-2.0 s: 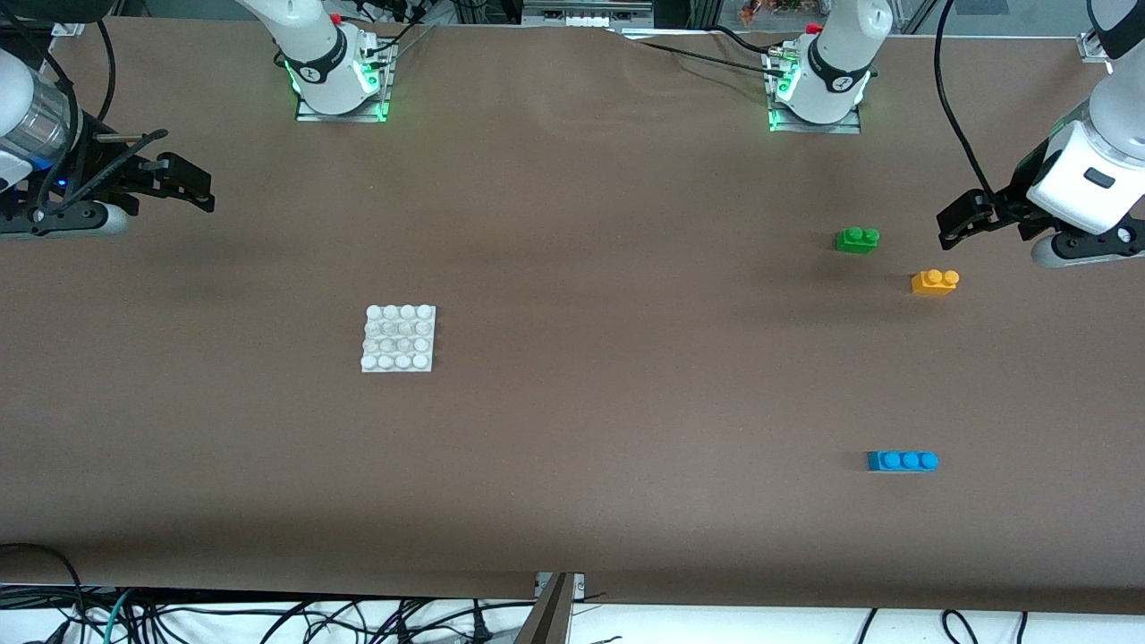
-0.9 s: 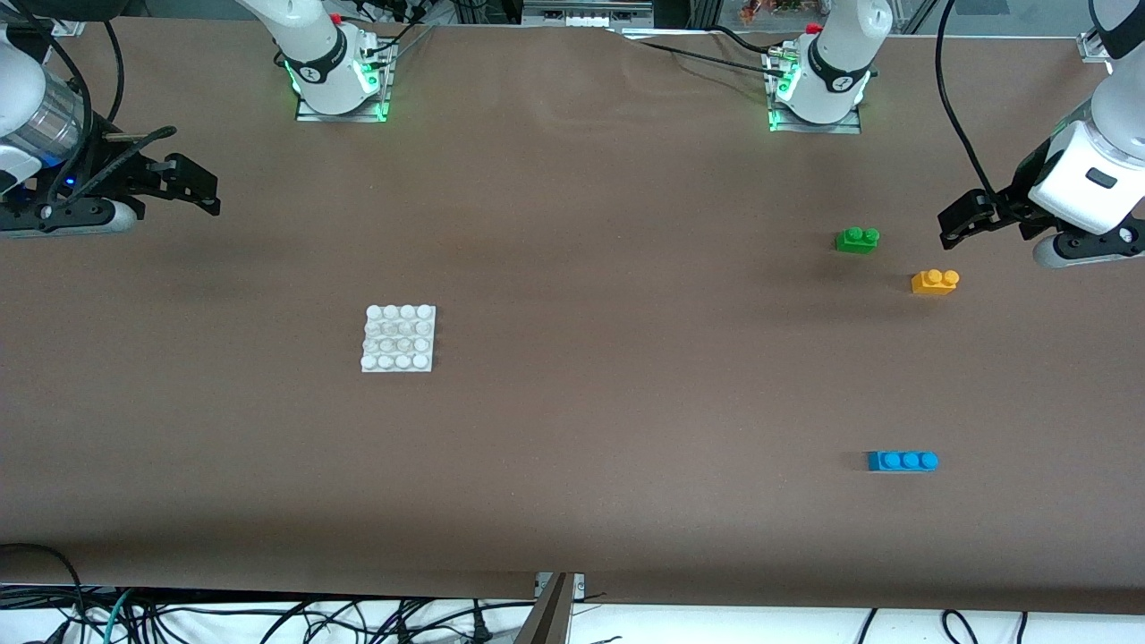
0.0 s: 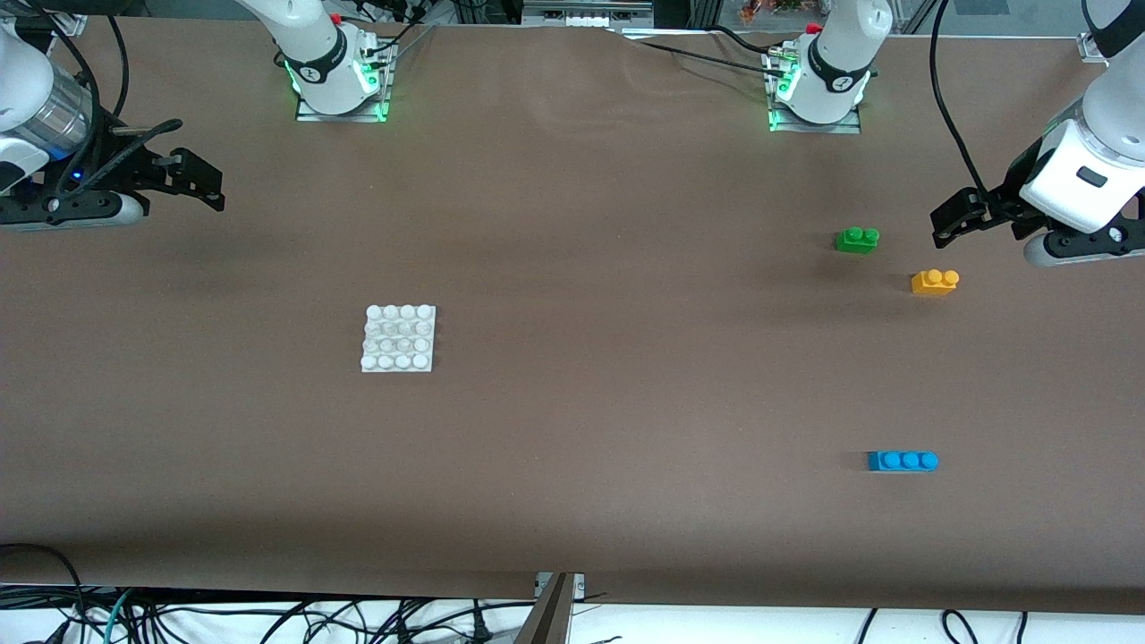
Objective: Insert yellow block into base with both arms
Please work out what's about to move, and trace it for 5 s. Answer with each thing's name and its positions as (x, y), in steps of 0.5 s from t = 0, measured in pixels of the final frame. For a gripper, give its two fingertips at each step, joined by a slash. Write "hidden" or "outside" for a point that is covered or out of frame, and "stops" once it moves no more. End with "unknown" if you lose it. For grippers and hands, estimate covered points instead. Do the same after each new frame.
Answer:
robot's right gripper: (150, 209)/(218, 205) (153, 209)/(221, 205) (155, 211)/(222, 206) (157, 211)/(224, 207) (161, 214)/(227, 210) (188, 247)/(250, 243) (288, 303)/(339, 300) (329, 329)/(374, 330) (345, 332)/(389, 335) (352, 336)/(393, 338) (362, 341)/(397, 343)

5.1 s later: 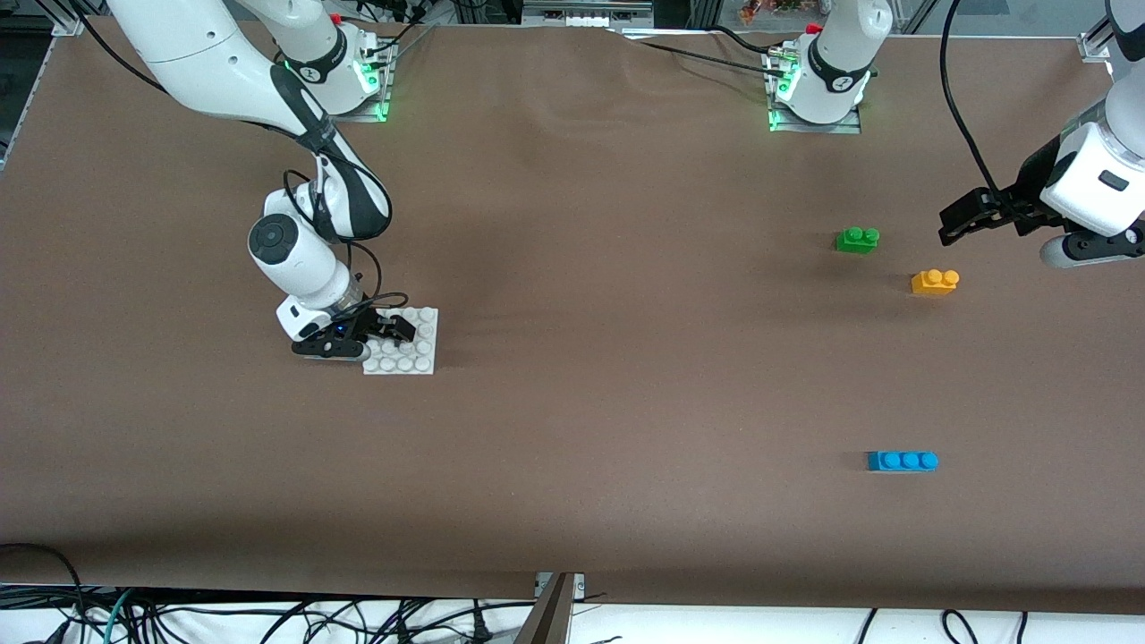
white studded base plate: (401, 340) (455, 336) (507, 332) (559, 328) (611, 324) (617, 321) stops
robot's left gripper: (944, 238)/(1014, 228) (945, 238)/(1014, 228) (947, 239)/(1016, 228) (947, 239)/(1017, 228) (948, 239)/(1017, 228) (948, 239)/(1017, 228) (947, 237)/(1016, 226) (968, 247)/(1034, 240) (956, 291)/(1013, 285) (955, 288)/(1007, 284) (931, 280)/(979, 279)
robot's right gripper: (365, 343)/(400, 345) (419, 337)/(454, 339) (477, 342)/(512, 345) (536, 336)/(572, 340) (576, 323)/(612, 325) (587, 317)/(623, 320) (558, 325)/(606, 334) (383, 290)/(443, 297) (190, 228)/(260, 223) (128, 202)/(200, 194) (113, 200)/(185, 195)

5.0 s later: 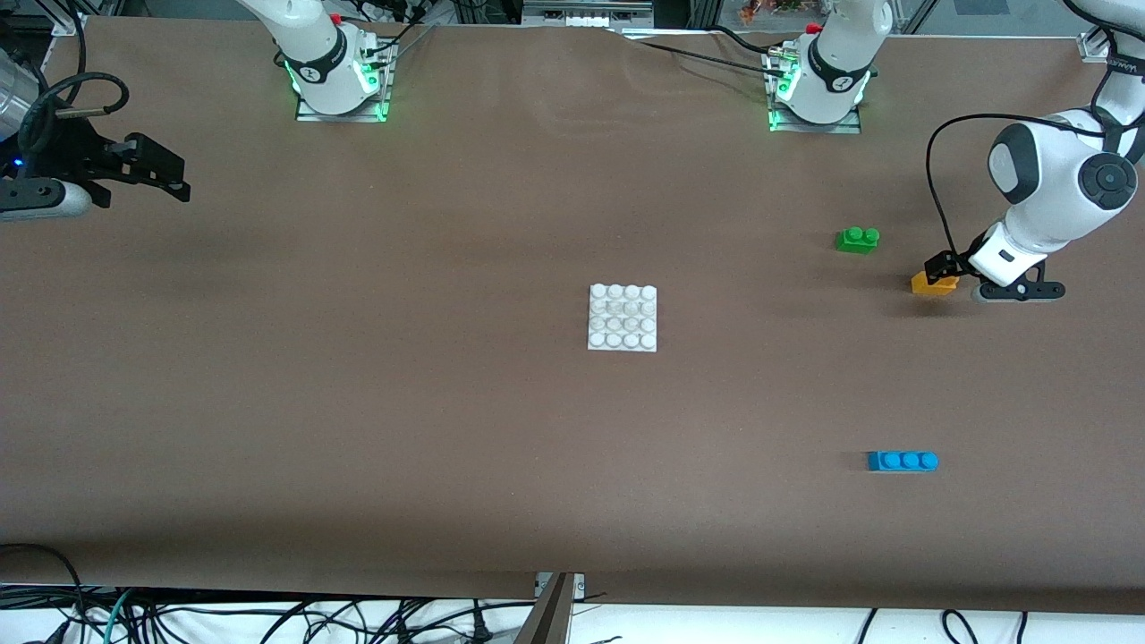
yellow block: (934, 281) (934, 281) (934, 281) (931, 282) (867, 292) (803, 303) (742, 313) hidden hidden hidden hidden
robot's left gripper: (931, 280)/(979, 279) (922, 282)/(969, 282) (920, 282)/(962, 283) (931, 283)/(961, 283) (956, 284)/(990, 286) (897, 300)/(934, 301) (726, 316)/(760, 315) (641, 323)/(672, 322) (615, 317)/(646, 314) (613, 310)/(644, 308) (611, 305)/(642, 304)

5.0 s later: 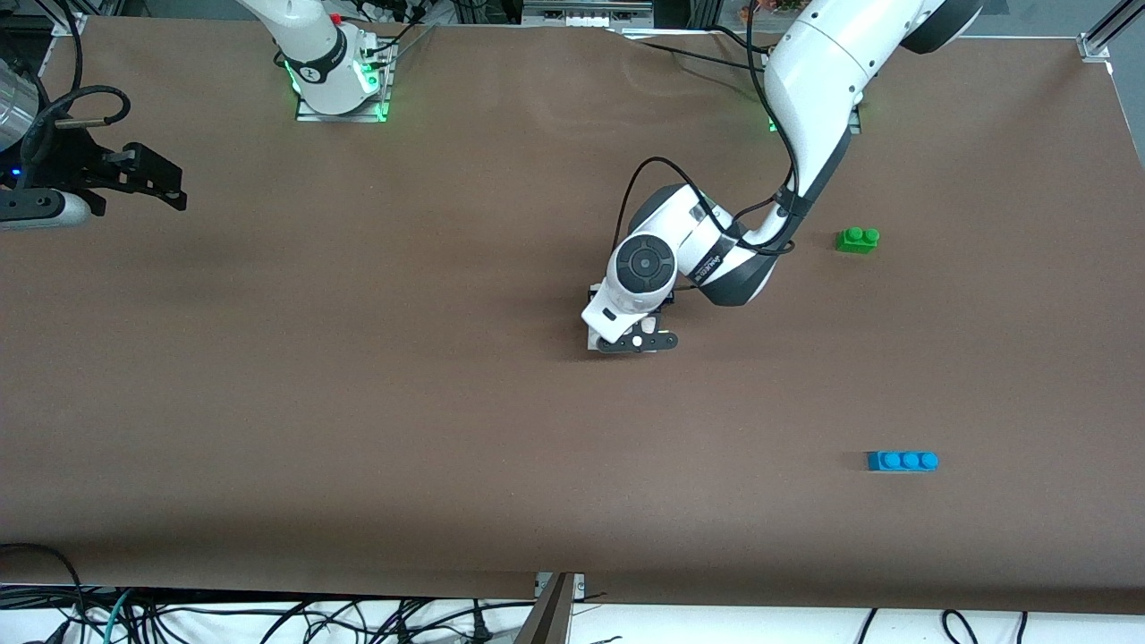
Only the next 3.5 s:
robot's left gripper: (611, 305)/(642, 304) (610, 304)/(641, 303) (611, 307)/(641, 306) (609, 307)/(639, 306) (604, 309)/(652, 304) (674, 305)/(730, 292) (810, 269)/(876, 255) (934, 237)/(1002, 237)

